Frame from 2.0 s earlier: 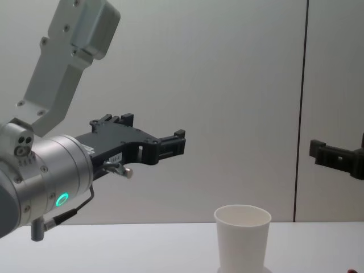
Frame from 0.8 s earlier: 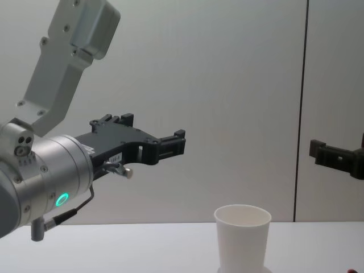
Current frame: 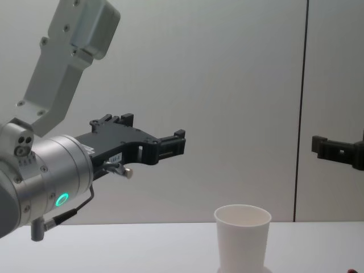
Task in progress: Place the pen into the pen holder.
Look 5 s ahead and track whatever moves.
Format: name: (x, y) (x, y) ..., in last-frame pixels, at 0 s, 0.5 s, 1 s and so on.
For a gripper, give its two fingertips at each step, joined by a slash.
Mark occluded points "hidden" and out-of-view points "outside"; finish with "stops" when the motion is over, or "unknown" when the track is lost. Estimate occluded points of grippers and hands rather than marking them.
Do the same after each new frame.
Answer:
right gripper: (317, 143)/(363, 136) (326, 158)/(363, 152) (333, 181)/(363, 177) (340, 202)/(363, 200) (343, 222)/(363, 220) (341, 234)/(363, 233) (342, 248)/(363, 247) (342, 261)/(363, 260) (340, 269)/(363, 268) (340, 272)/(363, 272) (348, 272)/(363, 272)

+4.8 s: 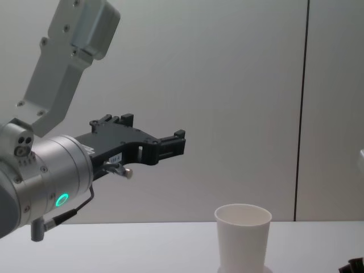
black marker with red ends: hidden hidden hidden hidden (352, 231) (338, 190) (320, 154) (302, 139) (290, 139) (277, 140) (268, 144)
right gripper: (344, 272)/(363, 272) (355, 272)/(363, 272) (351, 272)/(362, 272) (341, 242)/(350, 241) (330, 206)/(339, 204) (318, 163)/(328, 160) (303, 125)/(314, 122) (287, 110)/(300, 106) (276, 110)/(289, 106) (264, 110)/(277, 106) (256, 115)/(269, 111)

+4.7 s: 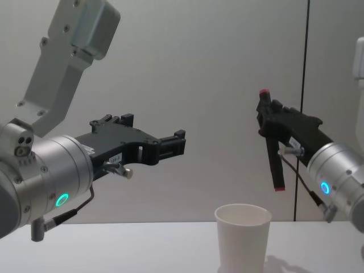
black marker with red ends: (272, 140) (265, 147) (258, 154) (252, 161) (248, 167) (243, 194) (237, 230) stops
right gripper: (260, 110)/(273, 106) (253, 118)/(266, 114) (246, 125)/(259, 121) (240, 132)/(254, 128) (236, 138)/(250, 134) (231, 140)/(251, 137) (225, 139)/(259, 138) (225, 138)/(268, 137) (246, 137)/(290, 136) (272, 138)/(317, 136) (295, 137)/(339, 133)

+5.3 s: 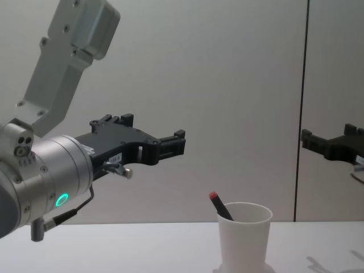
left gripper: (129, 121)/(181, 138) (129, 121)/(181, 138) (129, 120)/(181, 138) (129, 120)/(181, 138) (129, 120)/(181, 138) (122, 137)/(175, 151) (113, 164)/(165, 175) (99, 201)/(153, 209) (86, 234)/(140, 241) (77, 261)/(131, 265) (75, 272)/(129, 272)
right gripper: (305, 136)/(349, 130) (325, 137)/(363, 129) (336, 144)/(363, 136) (347, 150)/(363, 143) (358, 157)/(363, 150) stops

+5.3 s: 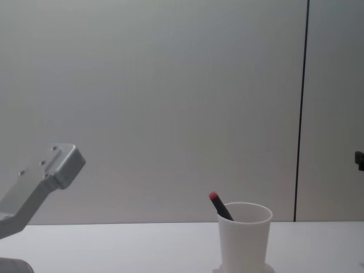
black and clear ballpoint pen: hidden hidden hidden hidden hidden hidden hidden hidden hidden (115, 263) (107, 224)
left gripper: (76, 272)/(130, 272) (78, 272)/(131, 272) (82, 272)/(134, 272) (89, 272)/(140, 272) (94, 272)/(144, 272) (93, 272)/(143, 272) (98, 272)/(143, 272) (112, 272)/(133, 272) (115, 272)/(122, 272) (102, 267)/(109, 267) (93, 234)/(100, 238)

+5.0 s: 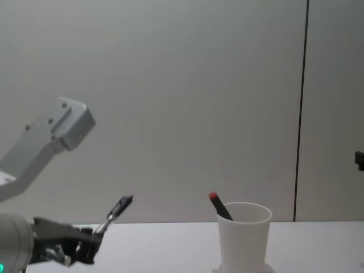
black and clear ballpoint pen: (107, 224) (127, 176) (165, 148) (199, 133) (227, 130) (253, 133) (275, 135) (296, 136) (307, 136) (310, 136) (313, 135)
left gripper: (93, 234)/(100, 238) (113, 186)/(121, 190) (148, 160)/(155, 164) (179, 146)/(187, 151) (205, 144)/(212, 149) (229, 147)/(236, 153) (250, 149)/(257, 156) (269, 151)/(277, 157) (279, 151)/(287, 158) (283, 151)/(291, 158) (286, 151)/(293, 158)

